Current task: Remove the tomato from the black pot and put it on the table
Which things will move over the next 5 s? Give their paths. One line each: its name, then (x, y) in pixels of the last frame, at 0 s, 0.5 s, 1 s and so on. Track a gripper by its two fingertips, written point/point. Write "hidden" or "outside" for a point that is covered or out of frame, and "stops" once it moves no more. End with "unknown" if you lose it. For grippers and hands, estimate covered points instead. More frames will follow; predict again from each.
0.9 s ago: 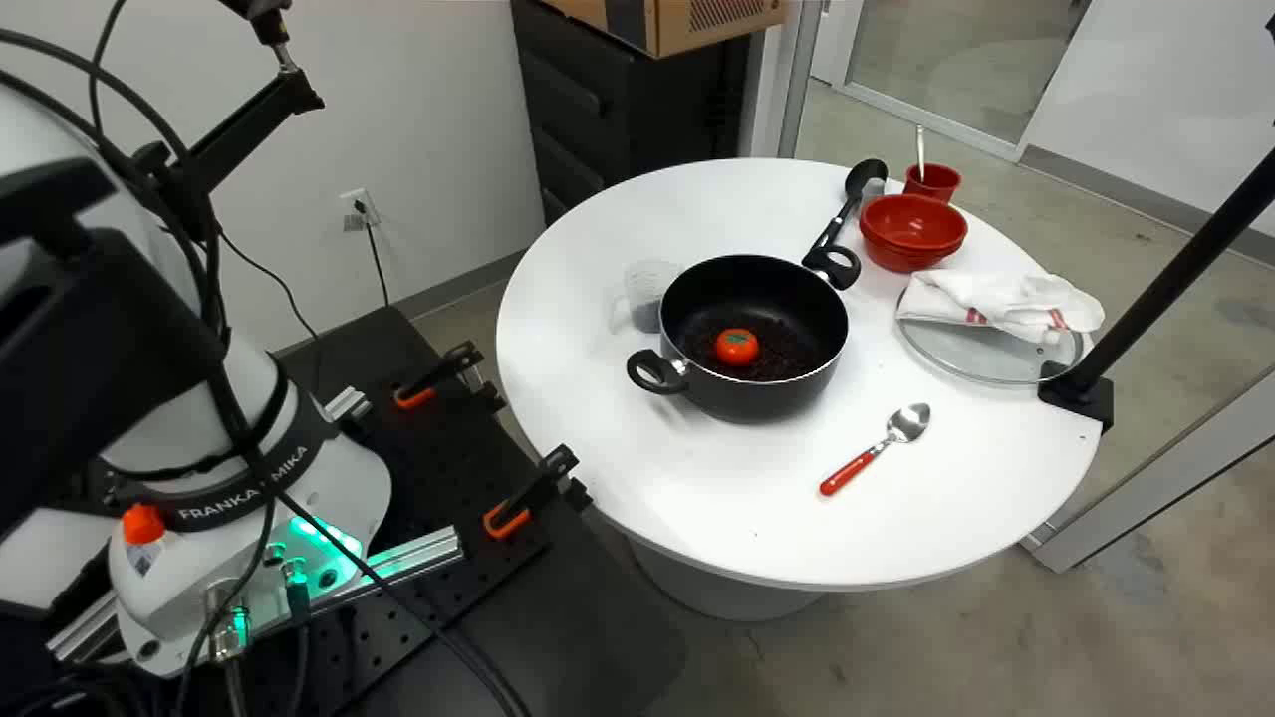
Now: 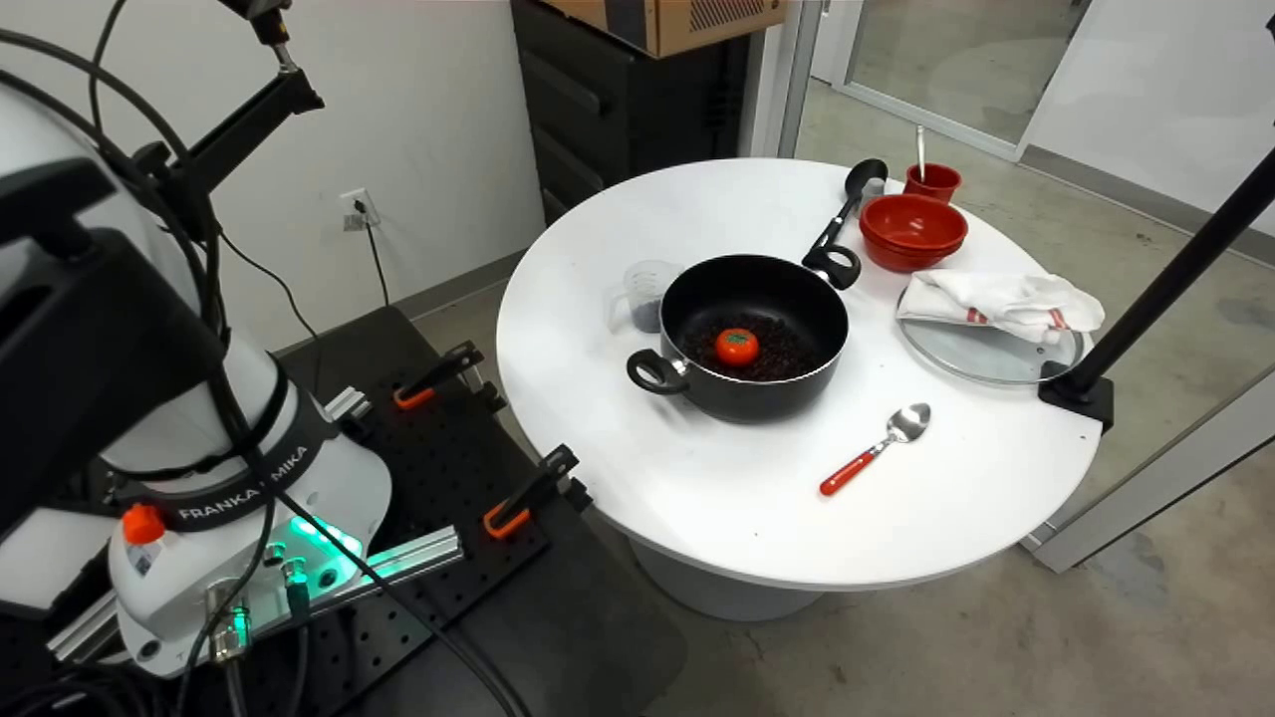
red tomato: (737, 347) (737, 347) (737, 347) (737, 347) (737, 347) (737, 347) (737, 347) (737, 347) (737, 347) (738, 330) (739, 295)
gripper: outside outside (696, 83)/(665, 64) (742, 182)/(716, 164) (764, 245)/(738, 223) (778, 306)/(746, 281) (759, 338)/(727, 308) (758, 342)/(725, 308) (761, 363)/(730, 330) (757, 361)/(737, 339) (758, 317)/(737, 296)

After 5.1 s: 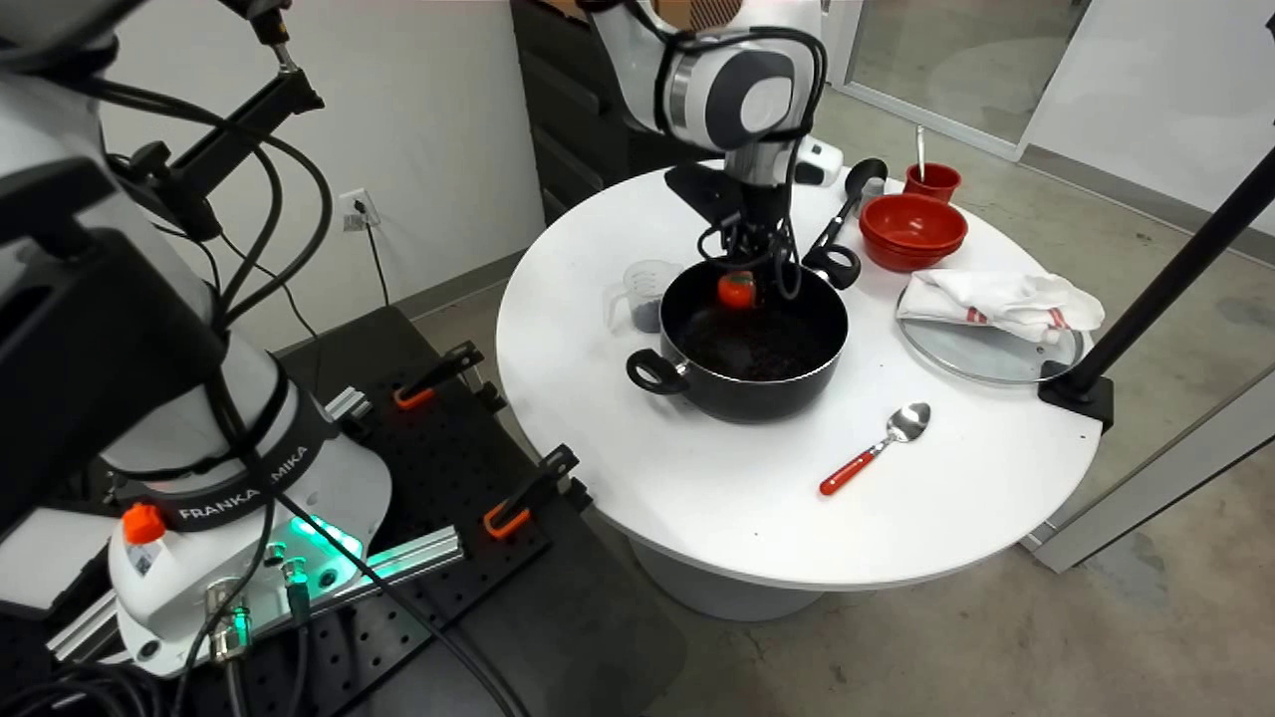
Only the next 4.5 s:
red tomato: (739, 291) (708, 243) (658, 232) (609, 252) (581, 282) (580, 309) (589, 333) (594, 347) stops
gripper: (758, 304)/(737, 284) (744, 221)/(723, 203) (677, 245)/(656, 228) (626, 263)/(606, 247) (603, 286)/(580, 272) (581, 334)/(557, 321) (605, 352)/(580, 337) (613, 358)/(573, 337) (611, 327)/(570, 305) (626, 236)/(584, 212)

